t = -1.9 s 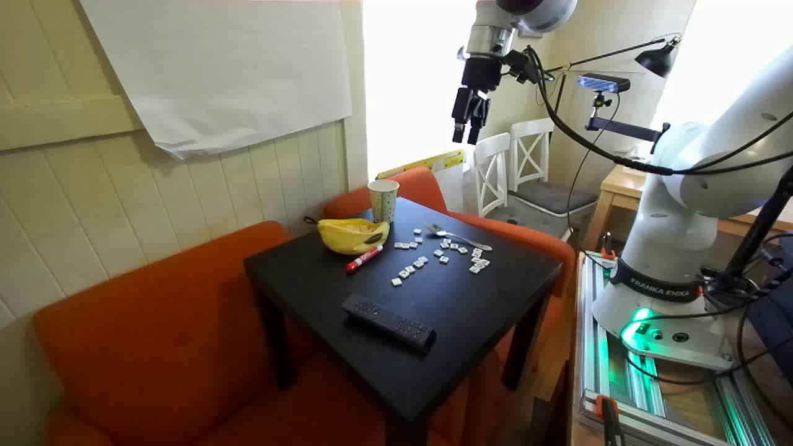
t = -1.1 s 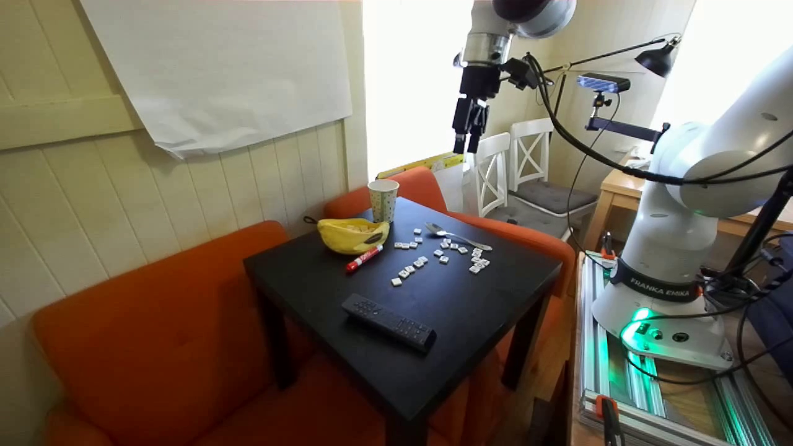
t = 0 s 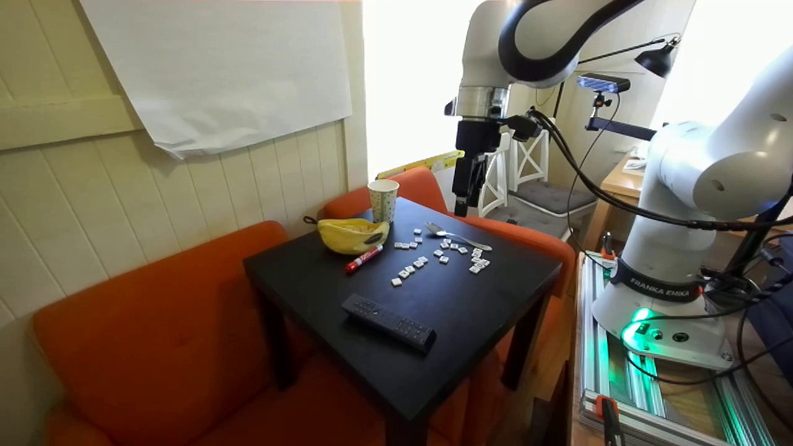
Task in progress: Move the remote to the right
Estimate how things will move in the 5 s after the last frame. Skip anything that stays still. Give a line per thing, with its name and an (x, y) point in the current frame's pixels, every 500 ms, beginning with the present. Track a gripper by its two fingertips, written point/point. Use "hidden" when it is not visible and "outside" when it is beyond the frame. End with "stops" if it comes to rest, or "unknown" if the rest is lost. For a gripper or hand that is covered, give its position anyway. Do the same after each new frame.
black remote control: (389, 322) (389, 322) (389, 322) (389, 322) (389, 322) (389, 322) (389, 323) (389, 323) (389, 323) (381, 310) (361, 266)
gripper: (472, 206)/(461, 215) (453, 232)/(438, 252) (432, 272)/(414, 295) (435, 300)/(418, 328) (439, 309)/(420, 340) (425, 311)/(403, 343) (403, 312)/(380, 345) (390, 312)/(364, 342) (384, 311)/(366, 330) (378, 316)/(364, 330) (352, 257)/(338, 269)

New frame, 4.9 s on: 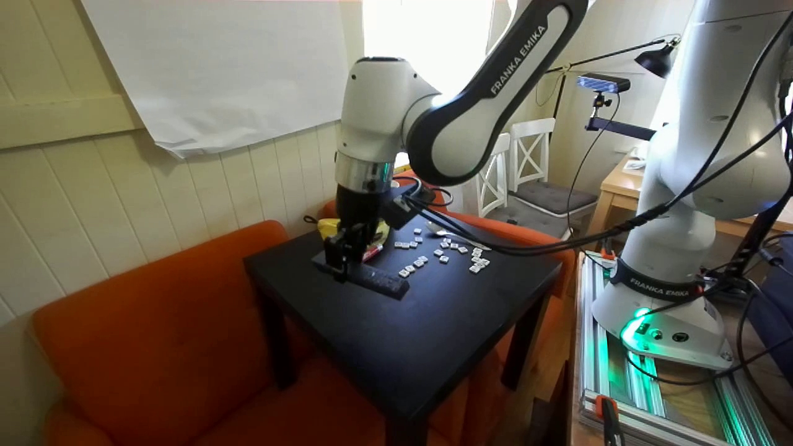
black remote control: (361, 275) (361, 212) (364, 210) (378, 188) (395, 182) (405, 178) (408, 176) (423, 170) (441, 171) (443, 191) (439, 199)
gripper: (354, 271)/(340, 283) (358, 204)/(343, 212) (358, 205)/(344, 214) (376, 181)/(362, 186) (395, 177)/(381, 181) (405, 176)/(391, 178) (408, 174)/(394, 176) (419, 171)/(405, 174) (441, 171)/(429, 174) (443, 194)/(432, 196) (439, 202)/(427, 204)

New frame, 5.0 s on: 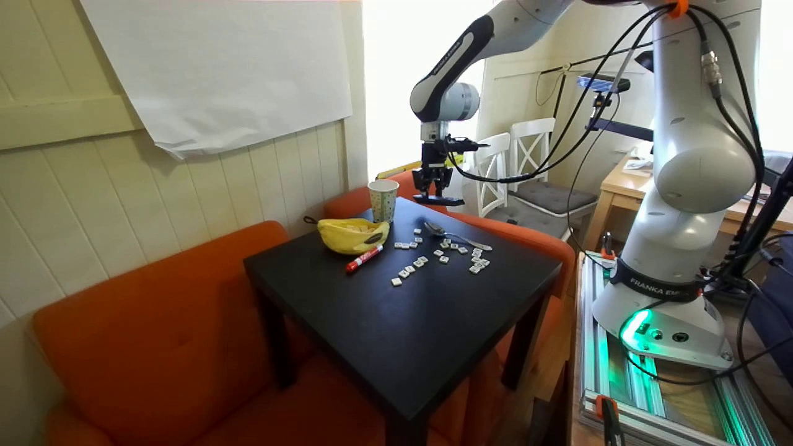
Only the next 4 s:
black remote control: (439, 199) (436, 204) (434, 209) (432, 213) stops
gripper: (439, 202)/(427, 204) (437, 207)/(425, 209) (432, 213)/(422, 215) (431, 214)/(422, 215) (431, 215)/(423, 216) (434, 215)/(419, 216) (426, 184)/(408, 184) (448, 152)/(429, 156) (502, 140)/(482, 146)

